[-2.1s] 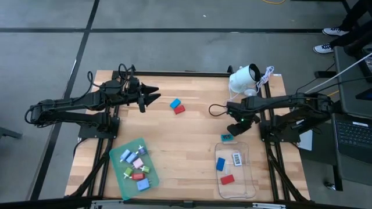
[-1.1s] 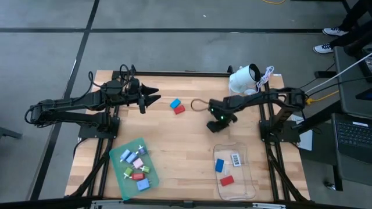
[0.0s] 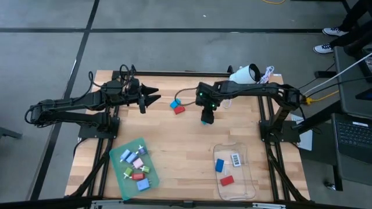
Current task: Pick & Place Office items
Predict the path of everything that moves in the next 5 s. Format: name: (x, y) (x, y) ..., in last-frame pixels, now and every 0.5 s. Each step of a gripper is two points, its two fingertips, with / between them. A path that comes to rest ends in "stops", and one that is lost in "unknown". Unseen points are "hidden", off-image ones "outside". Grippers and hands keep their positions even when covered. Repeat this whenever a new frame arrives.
teal eraser: (205, 121) hidden hidden (205, 121) (205, 121) (202, 121) (201, 122) (214, 140) (226, 158) (228, 162) (229, 164)
blue eraser: (219, 165) (219, 165) (219, 165) (219, 165) (219, 165) (219, 165) (219, 165) (219, 165) (219, 165) (220, 164) (220, 155)
red eraser: (227, 181) (227, 181) (227, 181) (227, 181) (227, 181) (227, 181) (227, 181) (227, 181) (227, 181) (229, 178) (226, 166)
robot's right gripper: (202, 117)/(203, 111) (204, 122)/(204, 113) (202, 121)/(206, 114) (204, 119)/(200, 110) (208, 124)/(203, 116) (207, 123)/(205, 119) (195, 121)/(194, 117) (197, 117)/(195, 113) (225, 158)/(224, 153) (229, 168)/(229, 164) (231, 170)/(231, 165)

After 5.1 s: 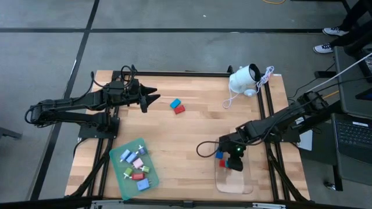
teal eraser: (230, 164) (223, 164) (226, 166) (224, 170) stops
robot's left gripper: (157, 90)/(160, 95) (157, 90)/(160, 95) (158, 90)/(161, 96) (158, 90)/(161, 96) (158, 90)/(161, 96) (159, 93)/(161, 99) (157, 89)/(160, 94) (149, 89)/(154, 93) (151, 91)/(155, 95) (165, 98)/(167, 101) (172, 100)/(173, 101)
robot's right gripper: (230, 169)/(230, 164) (222, 168)/(223, 163) (226, 163)/(229, 156) (222, 161)/(224, 153) (200, 118)/(203, 109) (190, 74)/(195, 64) (188, 82)/(192, 77) (184, 99)/(186, 94) (179, 98)/(181, 92) (179, 74)/(180, 70) (186, 58)/(188, 55)

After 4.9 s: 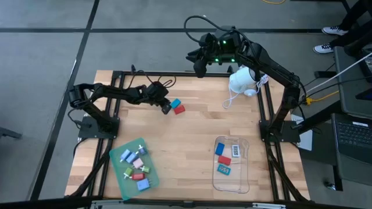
teal eraser: (175, 103) (175, 103) (175, 103) (175, 103) (175, 103) (175, 103) (175, 102) (178, 88) (172, 86) (171, 90) (179, 96)
robot's left gripper: (169, 102)/(170, 103) (172, 94)/(177, 98) (175, 97)/(181, 103) (173, 101)/(178, 107) (170, 104)/(175, 110) (168, 105)/(173, 111) (170, 106)/(173, 109) (177, 96)/(178, 97) (166, 82)/(161, 84) (173, 92)/(168, 95) (181, 100)/(175, 102)
robot's right gripper: (186, 58)/(188, 55) (186, 59)/(188, 55) (186, 60)/(188, 56) (186, 60)/(188, 56) (186, 60)/(188, 56) (186, 62)/(187, 57) (185, 61)/(187, 57) (192, 49)/(194, 44) (191, 68)/(191, 62) (188, 85)/(186, 79) (190, 98)/(187, 89)

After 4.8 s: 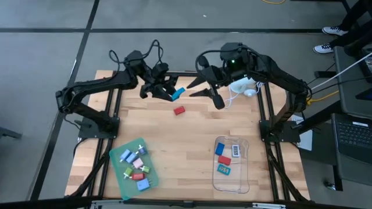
teal eraser: (178, 94) (180, 98) (183, 103) (183, 103) (185, 100) hidden hidden hidden (233, 168) (235, 166) (235, 165)
robot's left gripper: (178, 97)/(172, 100) (183, 105)/(178, 107) (183, 105)/(178, 107) (183, 105)/(178, 108) (185, 96)/(178, 100) (179, 70)/(180, 76) (163, 61)/(168, 68) (166, 62)/(170, 69) (166, 62)/(170, 69) (169, 68)/(172, 74) (172, 83)/(175, 90)
robot's right gripper: (190, 96)/(187, 89) (191, 100)/(187, 89) (187, 111)/(182, 101) (185, 106)/(183, 102) (187, 100)/(186, 96) (204, 92)/(203, 88) (215, 107)/(216, 105) (222, 151)/(224, 150) (230, 166)/(233, 163) (225, 165)/(232, 157) (215, 127)/(221, 123)

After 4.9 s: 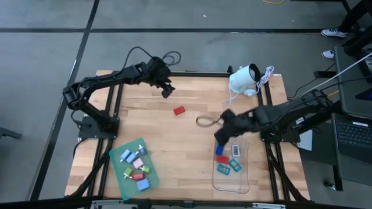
red eraser: (179, 110) (179, 110) (179, 110) (179, 110) (179, 109) (179, 107) (191, 106) (191, 96) (193, 105) (194, 109) (195, 110)
robot's left gripper: (172, 82)/(175, 89) (176, 94)/(179, 102) (178, 108)/(182, 115) (176, 103)/(181, 112) (176, 106)/(180, 115) (176, 110)/(179, 113) (190, 106)/(191, 108) (192, 96)/(189, 97) (195, 108)/(191, 109) (197, 109)/(192, 111) (199, 110)/(195, 112)
robot's right gripper: (217, 136)/(223, 131) (211, 104)/(216, 100) (209, 106)/(214, 99) (209, 107)/(213, 100) (209, 107)/(213, 100) (209, 106)/(213, 99) (206, 104)/(209, 96) (204, 103)/(205, 95) (203, 107)/(202, 98) (197, 115)/(196, 106) (197, 112)/(195, 104)

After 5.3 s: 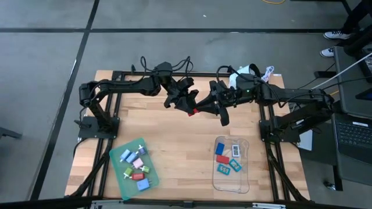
red eraser: (195, 111) (195, 110) (195, 110) (196, 110) (199, 112) (210, 130) (219, 155) (218, 159) (217, 163) stops
robot's left gripper: (199, 110)/(194, 112) (198, 111)/(193, 112) (198, 110)/(193, 112) (199, 109)/(193, 111) (197, 80)/(192, 84) (184, 62)/(184, 67) (177, 62)/(180, 68) (178, 59)/(181, 65) (177, 38)/(180, 43) (134, 21)/(140, 27) (106, 34)/(108, 39)
robot's right gripper: (197, 111)/(196, 108) (198, 115)/(196, 108) (197, 113)/(196, 107) (197, 111)/(197, 108) (199, 108)/(198, 105) (211, 129)/(211, 128) (226, 162)/(227, 161) (223, 161)/(227, 158) (214, 148)/(217, 144) (230, 96)/(230, 92) (237, 102)/(236, 97)

